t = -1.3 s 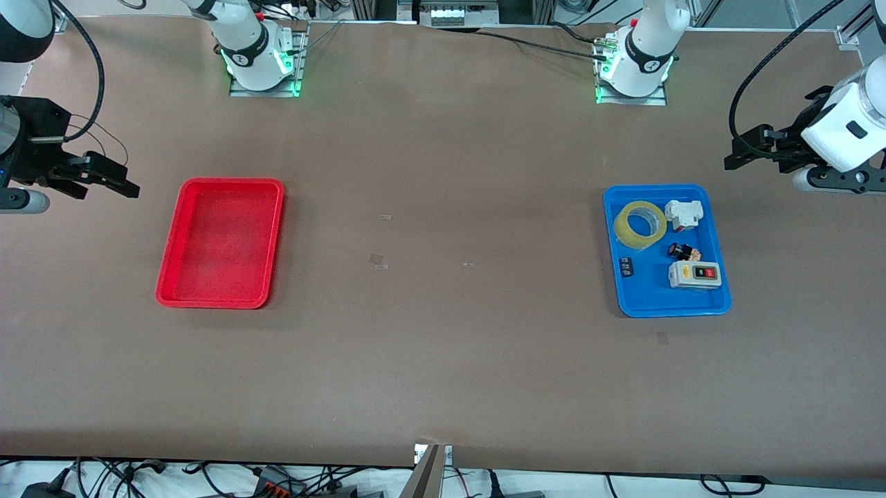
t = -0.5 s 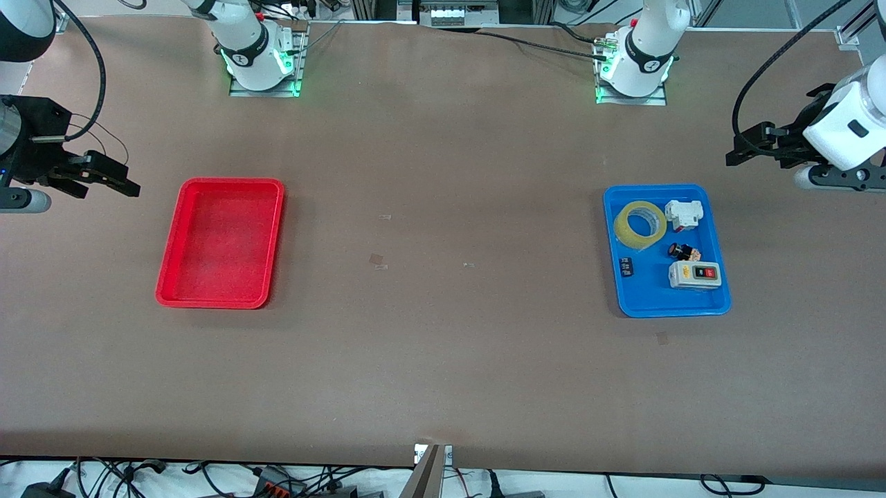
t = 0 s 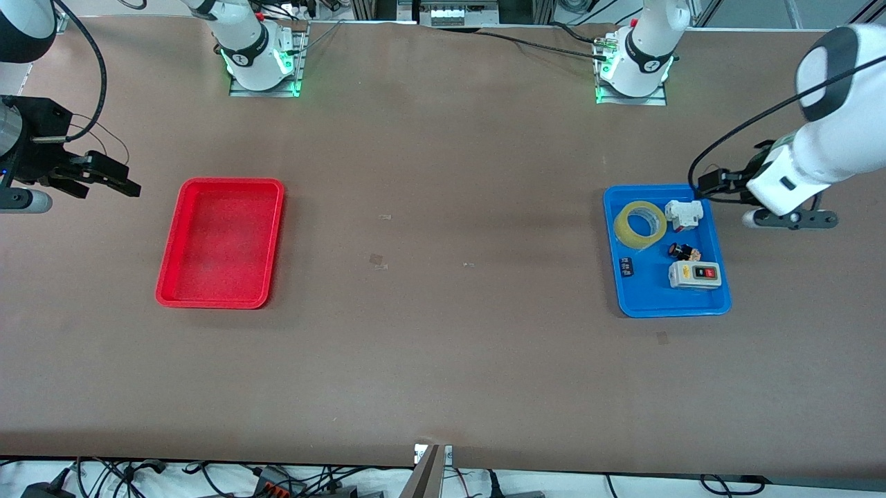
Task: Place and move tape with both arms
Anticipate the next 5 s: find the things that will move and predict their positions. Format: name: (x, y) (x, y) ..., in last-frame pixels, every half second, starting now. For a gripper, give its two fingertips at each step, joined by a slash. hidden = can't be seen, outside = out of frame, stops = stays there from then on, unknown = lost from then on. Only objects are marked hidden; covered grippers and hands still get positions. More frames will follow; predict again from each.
yellow tape roll: (640, 224) (640, 224) (640, 224) (640, 224) (641, 221) (604, 219) (490, 217) (414, 225) stops
robot's left gripper: (702, 193)/(747, 194) (667, 214)/(706, 214) (651, 221)/(687, 221) (648, 220)/(675, 218) (661, 218)/(669, 217) (626, 217)/(635, 215) (493, 207)/(500, 203) (423, 213)/(430, 208) (423, 217)/(451, 197) (550, 205)/(589, 179) (659, 184)/(705, 166)
robot's right gripper: (79, 189)/(130, 190) (79, 189)/(130, 190) (79, 189)/(130, 190) (80, 190)/(131, 190) (81, 190)/(132, 190) (82, 190)/(132, 190) (81, 190)/(132, 190) (83, 191)/(134, 190) (97, 196)/(146, 195) (189, 222)/(233, 212) (311, 236)/(351, 229)

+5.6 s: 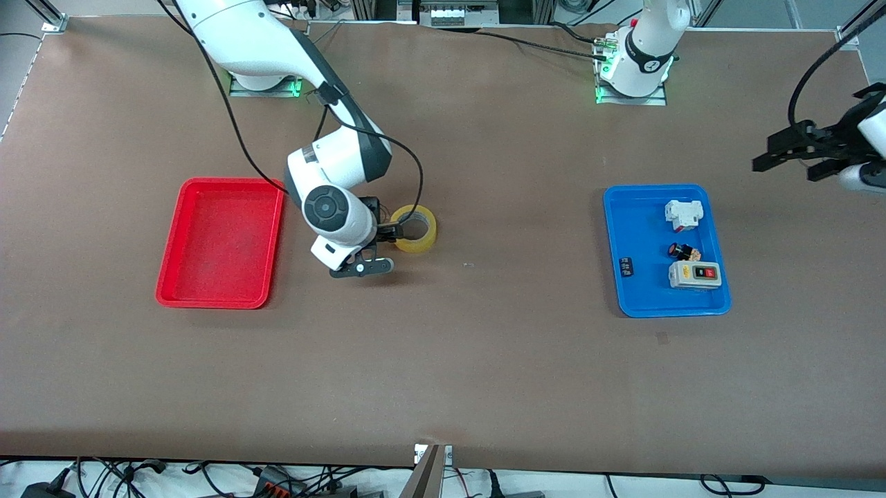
yellow tape roll: (413, 228) (413, 228) (371, 238) (330, 249) (287, 252) (244, 245) (220, 241) stops
robot's left gripper: (760, 164)/(814, 172) (778, 172)/(840, 184) (773, 169)/(832, 176) (755, 163)/(810, 173) (753, 163)/(808, 172) (750, 164)/(805, 172) (759, 168)/(817, 174) stops
robot's right gripper: (354, 242)/(390, 238) (381, 226)/(417, 223) (384, 230)/(404, 229) (365, 234)/(374, 234) (220, 252)/(229, 253) (201, 237)/(210, 237) (194, 236)/(205, 237) (146, 232)/(187, 236) (65, 221)/(119, 224) (68, 228)/(121, 231) (57, 231)/(110, 234)

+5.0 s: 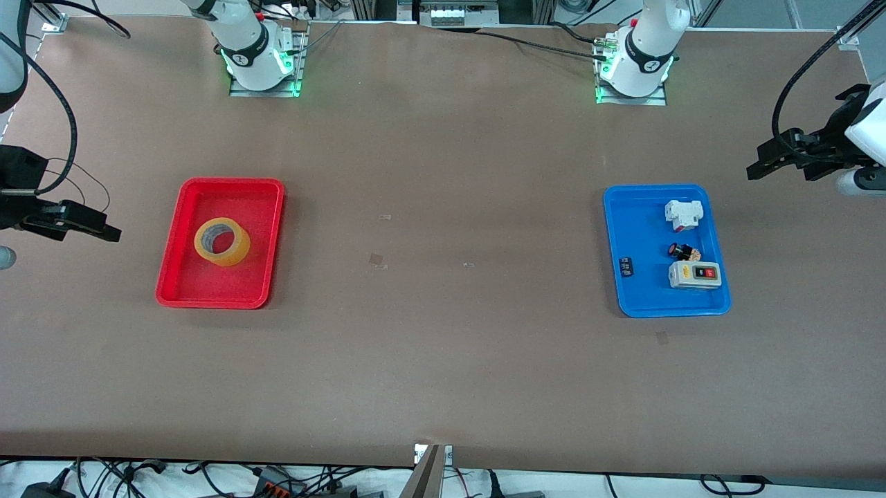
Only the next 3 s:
robot's right gripper: (57, 231)/(110, 234) (67, 225)/(118, 228) (75, 205)/(125, 206) (78, 200)/(128, 201) (79, 197)/(130, 196) (72, 189)/(123, 189) (73, 186)/(124, 187)

